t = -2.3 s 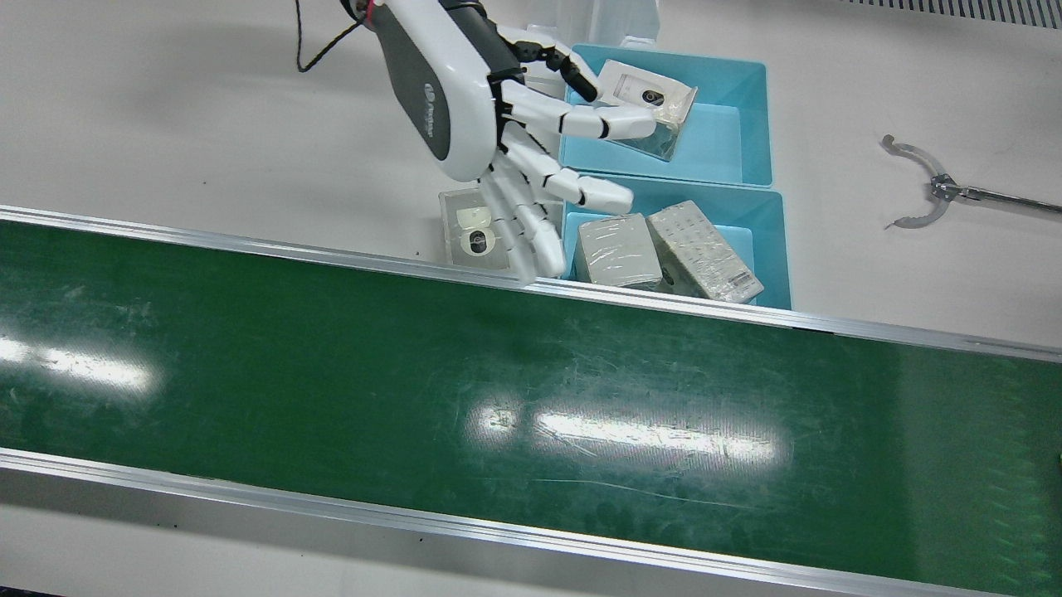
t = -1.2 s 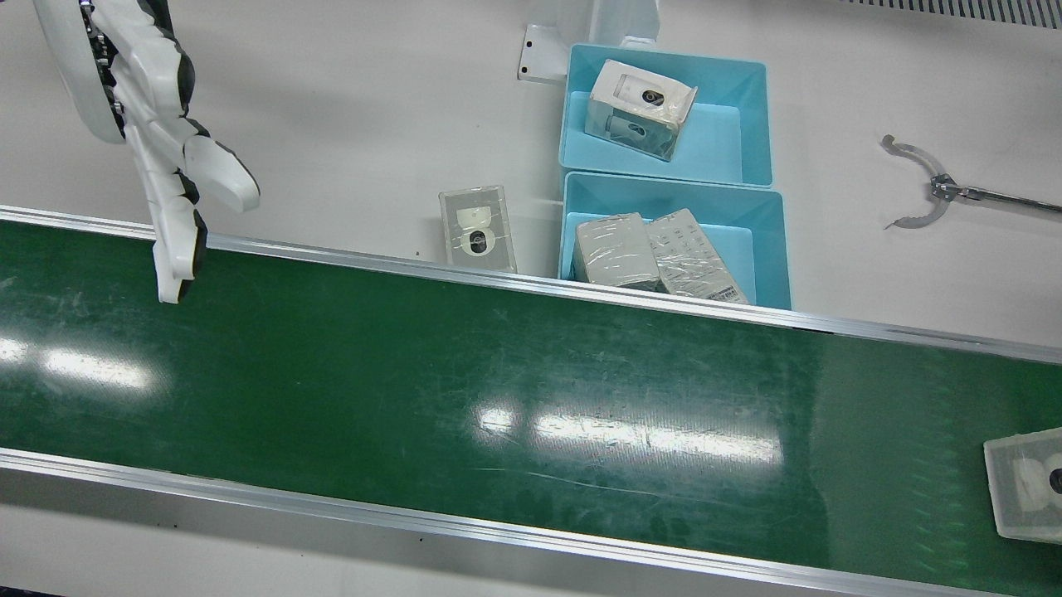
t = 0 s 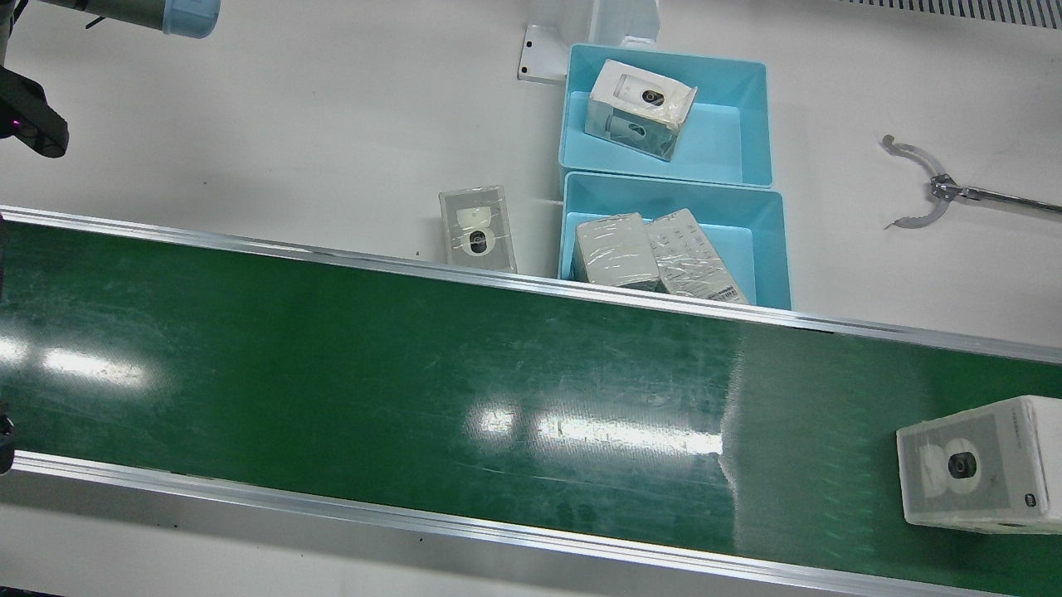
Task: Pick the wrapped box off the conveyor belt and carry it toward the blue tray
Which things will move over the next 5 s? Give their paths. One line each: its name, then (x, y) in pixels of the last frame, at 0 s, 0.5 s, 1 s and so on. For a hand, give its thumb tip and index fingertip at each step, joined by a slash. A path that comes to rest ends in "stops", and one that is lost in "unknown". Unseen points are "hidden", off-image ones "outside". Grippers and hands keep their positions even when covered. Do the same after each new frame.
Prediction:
plastic-wrapped white box: (992, 466) (961, 460) (930, 453) (897, 447) (853, 440) (809, 434) (764, 428) (717, 422) (673, 415) (629, 409) (585, 402)
white five-fingered robot hand: outside outside outside (219, 196)/(141, 447) (226, 196)/(152, 443) (233, 196)/(163, 439) (245, 200)/(181, 438) (260, 207)/(204, 440) (267, 213)/(214, 446) (274, 220)/(225, 451) (284, 227)/(237, 456)

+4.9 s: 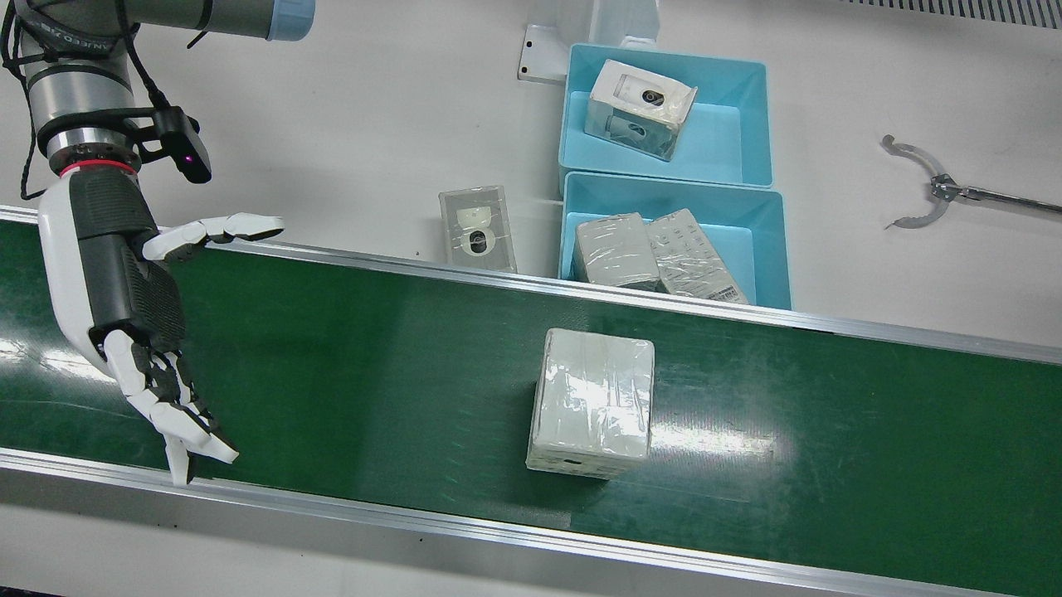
plastic-wrapped white box: (591, 403) (543, 396) (495, 390) (447, 383) (404, 378) (361, 373) (419, 287) (511, 177) (602, 67) (652, 40) (700, 18)
white five-fingered robot hand: (280, 226)/(234, 456) (306, 237)/(259, 458) (331, 249)/(283, 459) (356, 260)/(308, 461) (369, 274)/(325, 455) (382, 287)/(343, 449) (439, 216)/(422, 346) (511, 117)/(522, 213) (583, 19)/(621, 80) (634, 8)/(677, 46) (685, 2)/(729, 19)

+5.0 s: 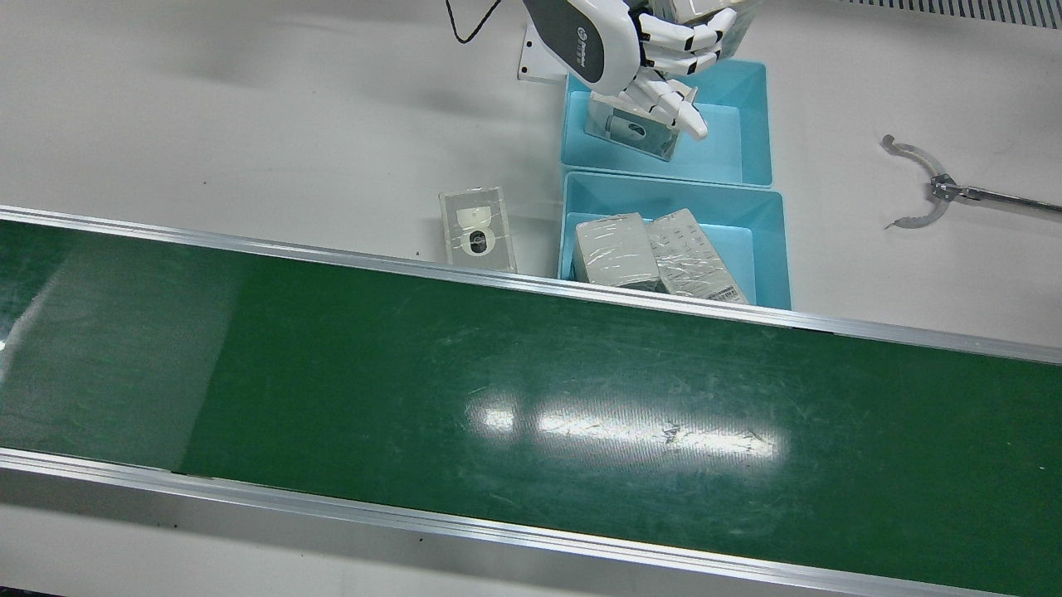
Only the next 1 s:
plastic-wrapped white box: (704, 17) (673, 72) (643, 127)

